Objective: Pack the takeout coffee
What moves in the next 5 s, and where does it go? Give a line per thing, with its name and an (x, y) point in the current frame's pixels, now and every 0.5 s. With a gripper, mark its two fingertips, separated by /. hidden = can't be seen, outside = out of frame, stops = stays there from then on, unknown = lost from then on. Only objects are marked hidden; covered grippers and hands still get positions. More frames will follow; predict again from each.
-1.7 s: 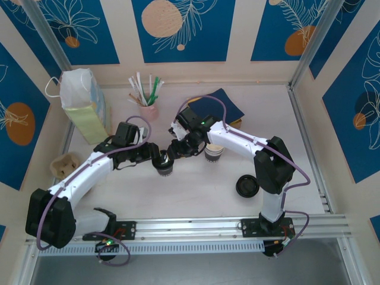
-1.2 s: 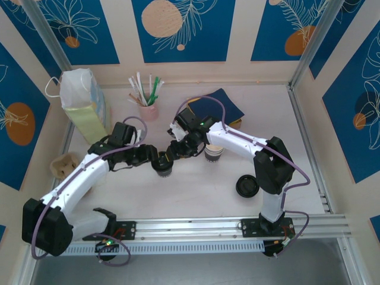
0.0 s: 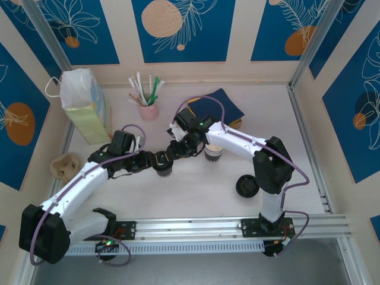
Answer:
robot's left gripper: (150, 165)/(156, 162) (151, 165)/(156, 163) (150, 165)/(156, 162) (150, 165)/(156, 162) (150, 165)/(156, 162) (150, 165)/(156, 162) (147, 162)/(155, 160) (149, 160)/(156, 158) (150, 160)/(156, 158) (148, 160)/(155, 158) (143, 152)/(159, 147)
robot's right gripper: (170, 160)/(175, 159) (169, 160)/(174, 159) (168, 158)/(175, 156) (165, 162)/(175, 160) (168, 163)/(174, 162) (168, 162)/(174, 161) (169, 160)/(176, 158) (166, 153)/(173, 152) (167, 155)/(172, 154) (167, 155)/(173, 154) (165, 146)/(177, 144)

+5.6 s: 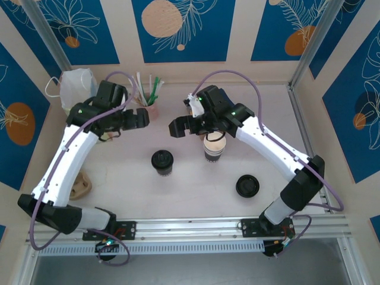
patterned paper gift bag: (87, 106) (87, 106) (88, 107) (92, 110) (101, 120) (111, 132) (130, 133) (137, 134) stops
robot's left gripper: (119, 123)/(143, 119) (85, 101)/(105, 97) (81, 96)/(96, 92) (97, 94)/(98, 94) (102, 107)/(102, 107) (115, 128)/(116, 128) (130, 130)/(130, 130) (132, 131)/(139, 131) (118, 127)/(142, 126) (93, 128)/(119, 121) (90, 129)/(117, 121)
robot's right gripper: (172, 132)/(190, 129) (181, 131)/(200, 128) (184, 128)/(204, 127) (188, 127)/(207, 127) (186, 130)/(205, 131) (184, 135)/(201, 135) (181, 139)/(199, 138) (181, 140)/(199, 139) (181, 140)/(199, 140) (178, 142)/(195, 140) (172, 133)/(189, 131)

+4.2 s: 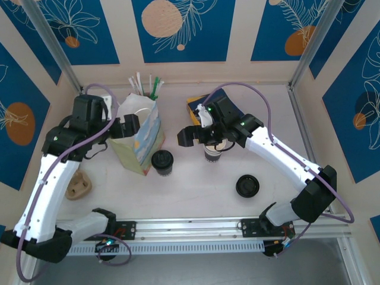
patterned paper gift bag: (137, 134) (137, 134) (137, 134) (137, 134) (139, 134) (138, 134) (137, 134) (137, 134) (137, 134) (139, 135) (144, 138)
coffee cup with black lid: (163, 163) (163, 163) (163, 163) (163, 163) (163, 163) (163, 163) (163, 163) (163, 163) (163, 163) (166, 165) (170, 167)
robot's left gripper: (111, 125)/(135, 122) (88, 131)/(115, 123) (90, 125)/(115, 117) (90, 113)/(113, 106) (90, 113)/(112, 105) (85, 116)/(106, 107) (86, 119)/(106, 111) (84, 122)/(104, 113) (87, 121)/(107, 112) (93, 117)/(111, 108) (95, 118)/(112, 109)
robot's right gripper: (179, 142)/(197, 141) (178, 143)/(195, 140) (163, 125)/(178, 124) (131, 112)/(148, 116) (136, 116)/(149, 120) (148, 121)/(158, 124) (155, 129)/(161, 131) (156, 136)/(163, 137) (155, 132)/(163, 133) (147, 117)/(160, 120) (146, 114)/(160, 118)

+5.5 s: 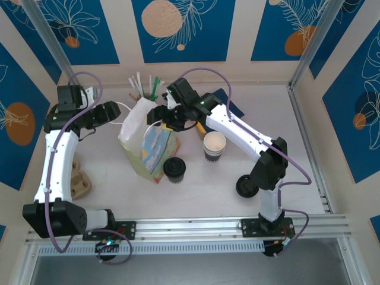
patterned paper gift bag: (148, 141) (149, 140) (149, 140) (146, 138) (144, 137) (143, 136) (142, 135) (142, 134) (142, 134) (142, 133) (143, 129)
robot's left gripper: (103, 118)/(117, 111) (117, 122)/(127, 119) (128, 125)/(130, 124) (125, 120)/(126, 120) (124, 120)/(125, 120) (124, 120)/(124, 120) (122, 120)/(123, 120) (122, 119)/(123, 119) (123, 119)/(123, 119) (123, 119)/(123, 119) (125, 114)/(126, 114)
robot's right gripper: (150, 124)/(163, 127) (149, 123)/(163, 127) (149, 123)/(163, 126) (148, 116)/(162, 121) (146, 110)/(161, 116) (152, 118)/(164, 122) (162, 128)/(166, 130) (165, 134)/(166, 135) (163, 138)/(164, 138) (160, 130)/(168, 132) (159, 119)/(173, 123)

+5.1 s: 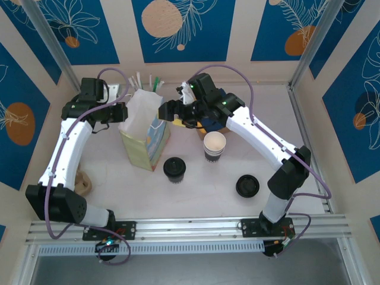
brown cardboard cup carrier: (71, 176) (71, 176) (71, 176) (71, 176) (71, 176) (71, 176) (71, 176) (73, 175) (76, 173) (78, 172) (81, 171)
robot's left gripper: (125, 113)/(126, 113) (111, 108)/(131, 107) (82, 115)/(108, 107) (60, 147)/(83, 131) (56, 168)/(72, 152) (61, 177)/(75, 161) (66, 178)/(77, 165) (64, 178)/(72, 169) (70, 180)/(77, 172) (78, 177)/(84, 168) (78, 178)/(86, 169)
robot's right gripper: (159, 118)/(173, 122) (161, 111)/(178, 116) (165, 111)/(183, 114) (168, 113)/(186, 115) (167, 114)/(184, 116) (166, 114)/(183, 117) (168, 117)/(185, 120) stops

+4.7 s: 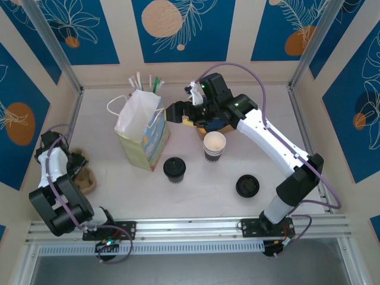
robot's left gripper: (76, 177)/(83, 168) (80, 181)/(86, 172) (89, 181)/(95, 173) (92, 173)/(98, 165) (77, 166)/(87, 159) (74, 168)/(85, 161) (74, 171)/(84, 165) stops

